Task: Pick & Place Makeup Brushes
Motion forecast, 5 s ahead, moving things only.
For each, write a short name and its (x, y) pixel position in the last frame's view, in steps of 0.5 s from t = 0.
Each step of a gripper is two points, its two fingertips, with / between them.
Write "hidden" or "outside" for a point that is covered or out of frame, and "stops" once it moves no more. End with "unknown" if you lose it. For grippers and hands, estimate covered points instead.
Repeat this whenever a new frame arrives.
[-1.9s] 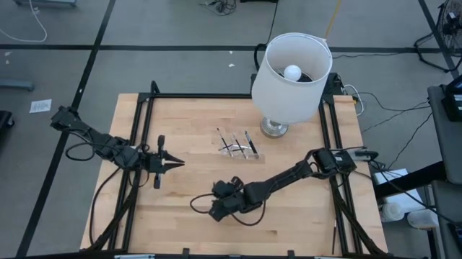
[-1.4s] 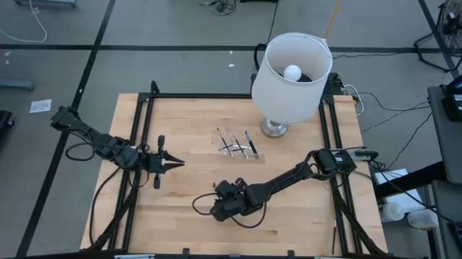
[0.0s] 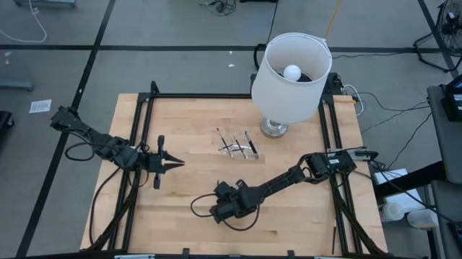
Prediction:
black makeup brush with gold ferrule: (222, 192) (217, 193) (220, 184) (233, 173) (240, 165) (245, 165) (248, 173) (249, 174) (248, 170) (246, 166) (246, 163)
robot's left gripper: (184, 162)/(184, 165) (184, 162)/(184, 165) (184, 163)/(184, 166) (183, 172)/(182, 174) (184, 168)/(184, 170) (197, 161)/(197, 163) (207, 173)/(207, 176) (215, 163)/(215, 166) (228, 168)/(228, 174) (230, 155)/(229, 169) (233, 155)/(232, 168)
robot's right gripper: (229, 197)/(233, 193) (228, 196)/(228, 196) (224, 187)/(224, 187) (237, 173)/(237, 173) (242, 167)/(242, 167) (245, 163)/(245, 163) (244, 174)/(244, 174) (246, 176)/(246, 176) (245, 172)/(245, 172) (243, 162)/(243, 162) (243, 162)/(243, 162)

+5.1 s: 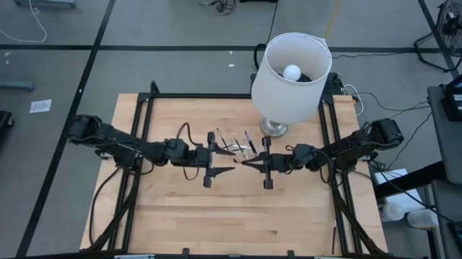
black makeup brush with gold ferrule: (245, 163) (245, 163) (245, 163) (244, 162) (235, 150) (215, 132) (214, 133) (220, 140) (224, 141) (224, 146) (225, 147)
robot's left gripper: (235, 154)/(234, 167) (240, 155)/(239, 167) (240, 159)/(240, 164) (240, 161)/(240, 162) (233, 147)/(233, 148) (214, 128)/(214, 129) (210, 133)/(210, 133) (218, 138)/(218, 138) (221, 140)/(221, 140) (222, 140)/(224, 145) (210, 156)/(209, 165)

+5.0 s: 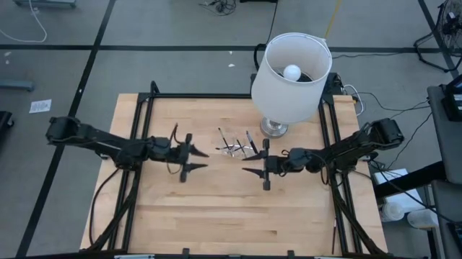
robot's left gripper: (210, 156)/(209, 165) (201, 171)/(200, 173) stops
robot's right gripper: (242, 166)/(242, 159) (252, 176)/(252, 176) (309, 225)/(309, 225) (331, 245)/(331, 245) (335, 237)/(335, 236) (326, 225)/(326, 225) (332, 228)/(332, 228) (337, 240)/(337, 240) (337, 238)/(337, 238) (318, 225)/(318, 225) (339, 227)/(339, 227)

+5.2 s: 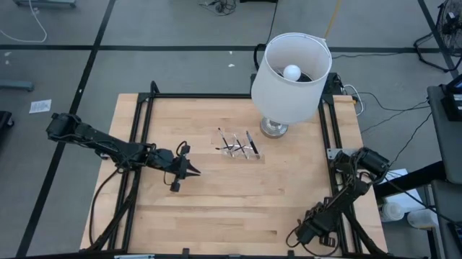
robot's right gripper: (341, 223)/(341, 223) (319, 212)/(319, 212) (329, 215)/(329, 215) (335, 216)/(335, 216) (333, 227)/(333, 227) (323, 226)/(323, 226) (317, 225)/(317, 225) (309, 223)/(309, 223) (303, 218)/(303, 218) (298, 213)/(298, 213) (294, 210)/(294, 210)

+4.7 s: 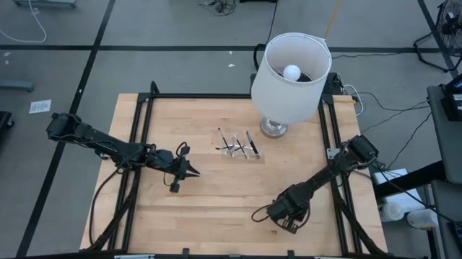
thin brown makeup brush: hidden hidden hidden hidden (273, 192) hidden hidden hidden (257, 183) stops
robot's right gripper: (296, 212)/(296, 212) (292, 209)/(292, 209) (285, 204)/(285, 204) (287, 205)/(287, 205) (289, 187)/(289, 187) (271, 178)/(271, 178) (263, 179)/(263, 179) (251, 179)/(258, 174) (258, 179)/(269, 175) (254, 174)/(264, 171) (259, 175)/(267, 171)

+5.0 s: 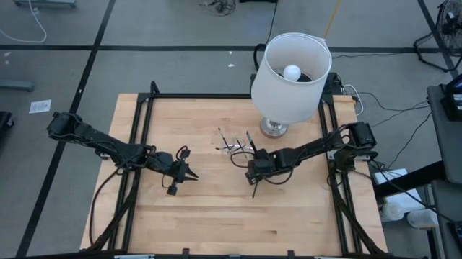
robot's left gripper: (198, 178)/(198, 180) (198, 178)/(198, 180) (198, 178)/(198, 180) (198, 178)/(197, 180) (198, 177)/(198, 179) (198, 177)/(197, 179) (200, 175)/(199, 177) (206, 161)/(206, 163) (186, 156)/(186, 158) (181, 155)/(181, 158) (181, 156)/(181, 159)
robot's right gripper: (259, 175)/(267, 171) (263, 175)/(264, 174) (254, 175)/(254, 175) (242, 165)/(242, 165) (230, 155)/(230, 155) (229, 154)/(229, 154) (238, 153)/(238, 153) (237, 146)/(237, 146) (237, 147)/(237, 147) (233, 145)/(233, 145) (228, 138)/(228, 138)

